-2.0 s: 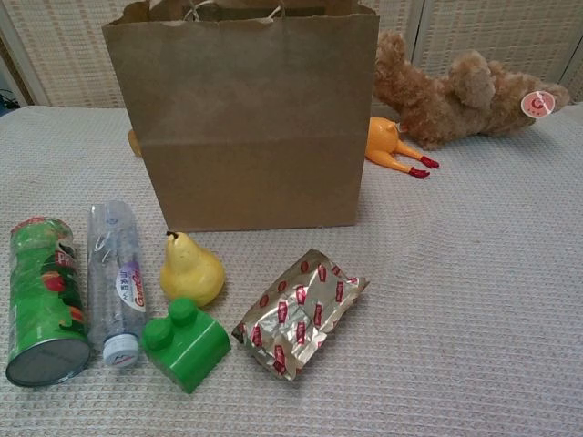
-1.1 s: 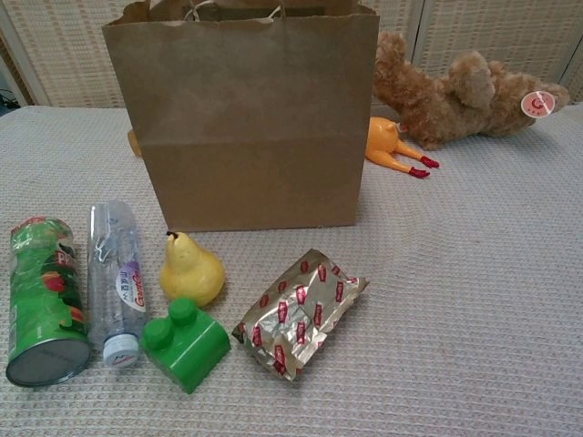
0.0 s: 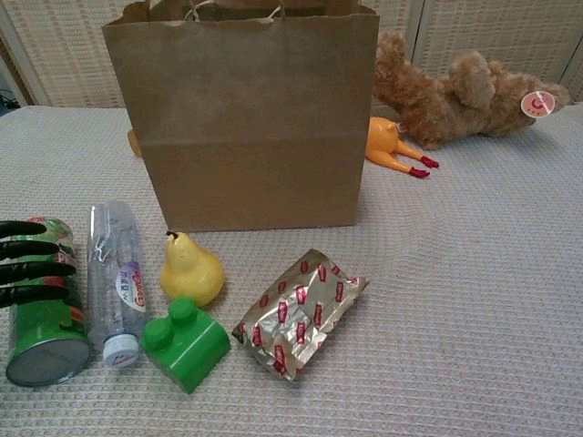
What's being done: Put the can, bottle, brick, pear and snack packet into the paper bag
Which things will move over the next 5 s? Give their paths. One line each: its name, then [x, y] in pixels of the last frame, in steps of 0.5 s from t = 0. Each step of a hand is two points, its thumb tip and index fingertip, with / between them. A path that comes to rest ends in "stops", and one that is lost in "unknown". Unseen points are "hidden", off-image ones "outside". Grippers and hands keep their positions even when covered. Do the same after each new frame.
green chips can: [46, 301] [53, 299] [42, 308] [15, 241] [5, 9] [64, 2] hidden hidden [221, 7] hidden hidden
clear plastic bottle: [117, 282] [133, 277] [144, 276] stops
green toy brick: [185, 344] [194, 341] [206, 346] stops
five-fingered robot hand: [0, 332]/[66, 292] [0, 351]/[101, 312] [32, 346]/[111, 325] [5, 263]/[77, 233] outside outside outside outside outside outside outside

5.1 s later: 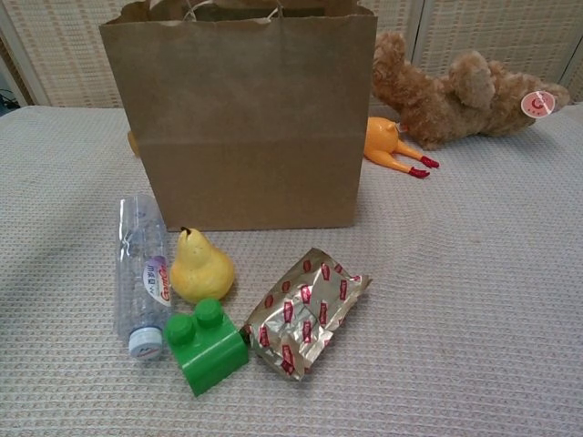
clear plastic bottle: [142, 276] [142, 276] [142, 276] [144, 276] [144, 276] [134, 279] [121, 289] [103, 308] [83, 306] [64, 272] [42, 215]
yellow pear: [201, 268] [201, 268] [202, 267] [204, 260] [201, 251] [186, 244] stops
five-fingered robot hand: outside [0, 196]/[9, 155] [22, 295]/[119, 257] [102, 283]/[196, 265] [99, 269]/[191, 249] [66, 256]/[157, 232] [51, 270]/[143, 249] [45, 288]/[138, 271] [38, 281]/[120, 275] [32, 243]/[90, 243] [5, 193]/[67, 189]

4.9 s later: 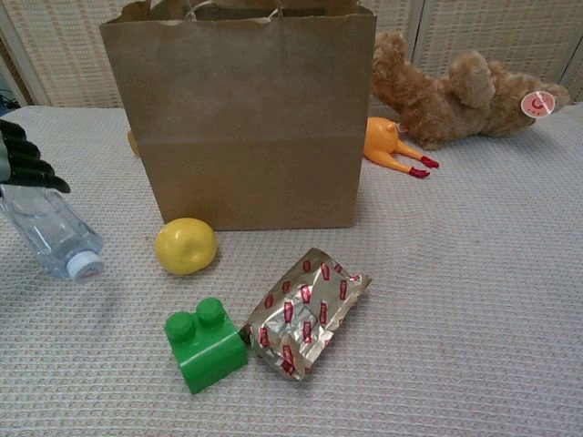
clear plastic bottle: [42, 215] hidden hidden [180, 2] [221, 10] hidden hidden hidden hidden hidden hidden
five-fingered robot hand: [5, 193]/[67, 189] outside outside outside [219, 25]/[260, 0] [211, 17]/[263, 0] [163, 9]/[208, 0] [58, 41]/[98, 1] [25, 149]/[59, 100] [0, 373]/[38, 267] [6, 414]/[109, 298]

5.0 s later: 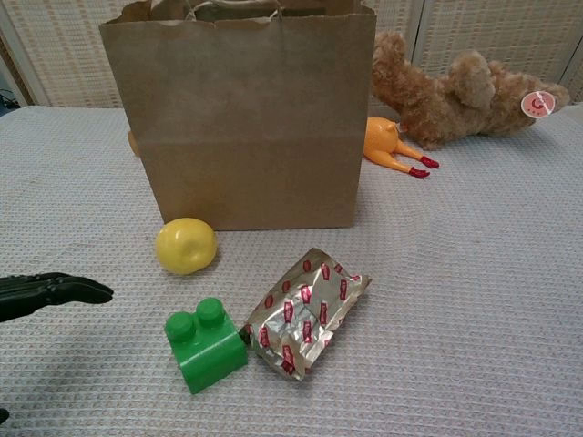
green toy brick: [206, 345] [206, 345] [206, 345] [208, 346] [209, 347] [209, 348] [213, 347] [208, 342] [178, 298] [101, 188] [44, 105]
five-fingered robot hand: [6, 414]/[109, 298] [92, 412]/[172, 306] [136, 405]/[197, 295] [169, 410]/[220, 297] [198, 400]/[235, 290] [214, 393]/[243, 289] [228, 387]/[250, 285] [225, 371]/[246, 303] [197, 317]/[216, 263] [123, 202]/[137, 155] [67, 115]/[74, 71]

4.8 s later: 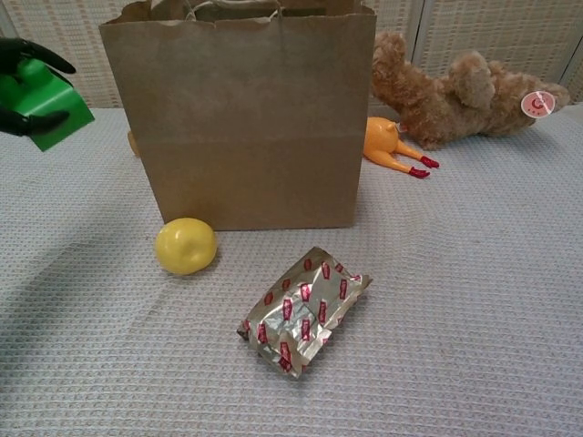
green toy brick: [44, 105] hidden hidden [284, 3] [291, 5] hidden hidden hidden hidden hidden hidden
five-fingered robot hand: [67, 115]/[74, 71] outside outside outside [305, 2]/[323, 0] outside outside [66, 254]/[115, 180] [133, 266]/[186, 193] [199, 277]/[254, 207] [185, 267]/[229, 214]

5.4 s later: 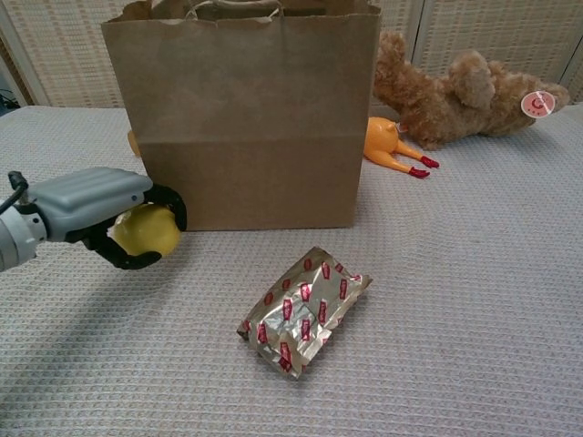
yellow pear: [147, 230] [42, 80] hidden [239, 17] [239, 12] [240, 4] [244, 8] hidden hidden hidden hidden
five-fingered robot hand: [159, 256]/[182, 228] outside outside [262, 4]/[278, 0] [266, 3]/[281, 0] [271, 2]/[287, 0] outside outside outside outside [50, 310]/[134, 220]

